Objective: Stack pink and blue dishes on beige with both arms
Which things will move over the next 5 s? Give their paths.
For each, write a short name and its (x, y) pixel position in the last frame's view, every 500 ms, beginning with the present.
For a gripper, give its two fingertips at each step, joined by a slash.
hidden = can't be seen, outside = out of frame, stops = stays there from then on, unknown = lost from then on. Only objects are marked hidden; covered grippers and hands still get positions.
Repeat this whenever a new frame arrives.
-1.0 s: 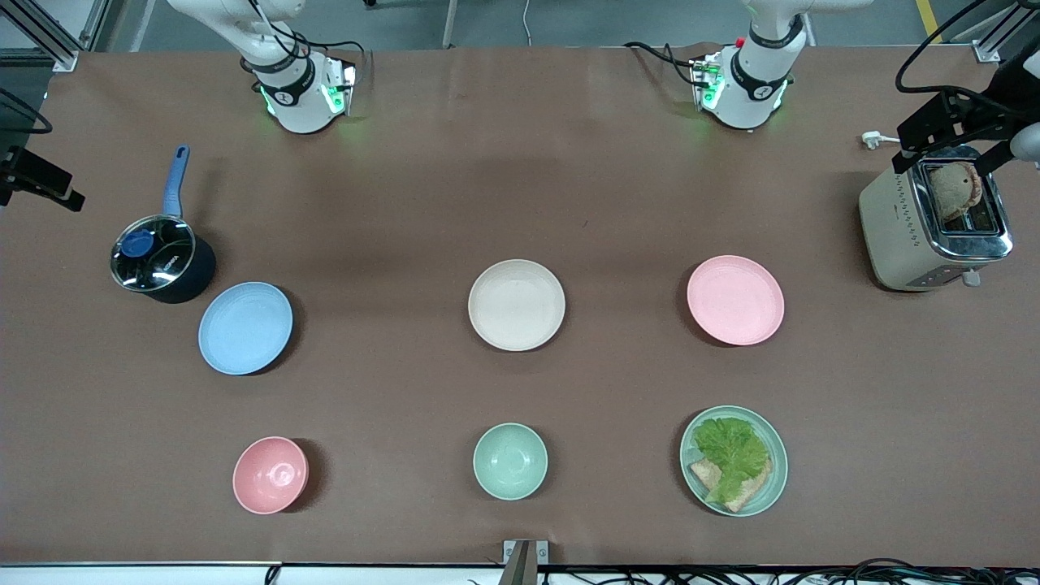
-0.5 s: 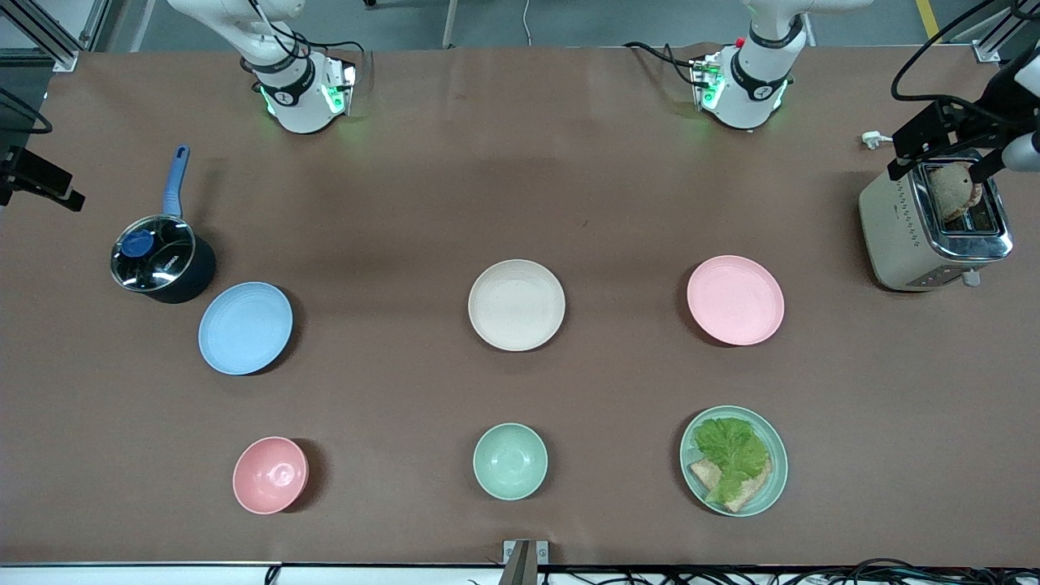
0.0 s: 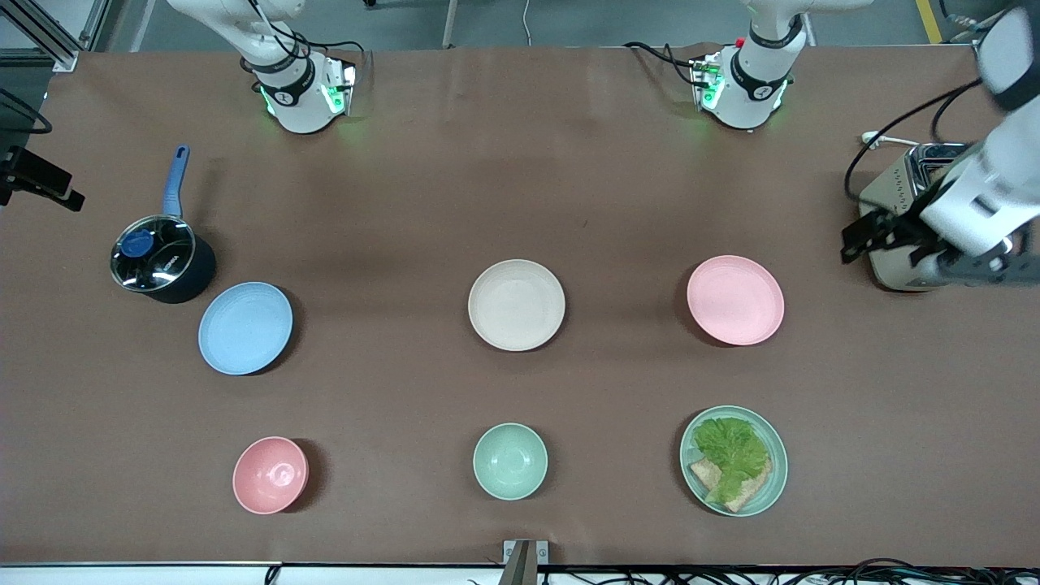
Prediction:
pink plate: (735, 299) (735, 299) (735, 299) (736, 299) (719, 301) (642, 291) (542, 290) (525, 296) (517, 302) stops
blue plate: (245, 328) (245, 328) (245, 328) (245, 328) (245, 328) (245, 328) (245, 330) (216, 332) (266, 332) (395, 309) (440, 301)
robot's left gripper: (846, 258)/(909, 261) (783, 307)/(831, 312) (773, 316)/(808, 321) (770, 307)/(791, 311) (769, 305)/(772, 305) (687, 294)/(689, 294) (584, 288)/(586, 288) (568, 289)/(571, 289) (556, 294)/(562, 293) (560, 313)/(596, 309) (681, 313)/(733, 317)
robot's right gripper: (11, 199)/(79, 204) (38, 233)/(96, 239) (117, 304)/(160, 304) (157, 328)/(187, 323) (187, 328)/(209, 325) (203, 325)/(216, 323) (208, 329)/(210, 329) (172, 330)/(174, 330) (214, 325)/(216, 326) (342, 301)/(345, 302) (446, 280)/(448, 280)

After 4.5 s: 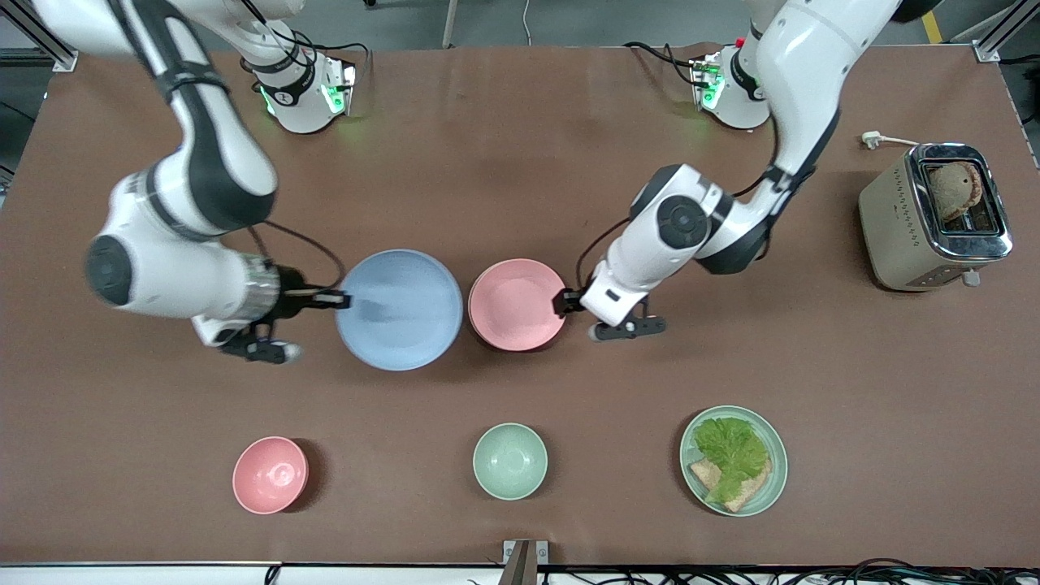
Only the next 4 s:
blue plate: (398, 309) (441, 301) (484, 293) (521, 286) stops
robot's left gripper: (562, 314)/(599, 310) (684, 313)/(737, 318) (804, 264)/(867, 269) (874, 203)/(949, 204) (910, 164)/(990, 166) (910, 172)/(987, 173) (896, 177)/(971, 179) (894, 180)/(970, 181) (893, 185)/(968, 187)
robot's right gripper: (346, 300)/(349, 301) (448, 280)/(450, 280) (474, 277)/(476, 277) (478, 278)/(480, 278) (468, 284)/(477, 284) (437, 284)/(474, 286) (255, 261)/(303, 275) (70, 222)/(126, 237) (11, 195)/(74, 205)

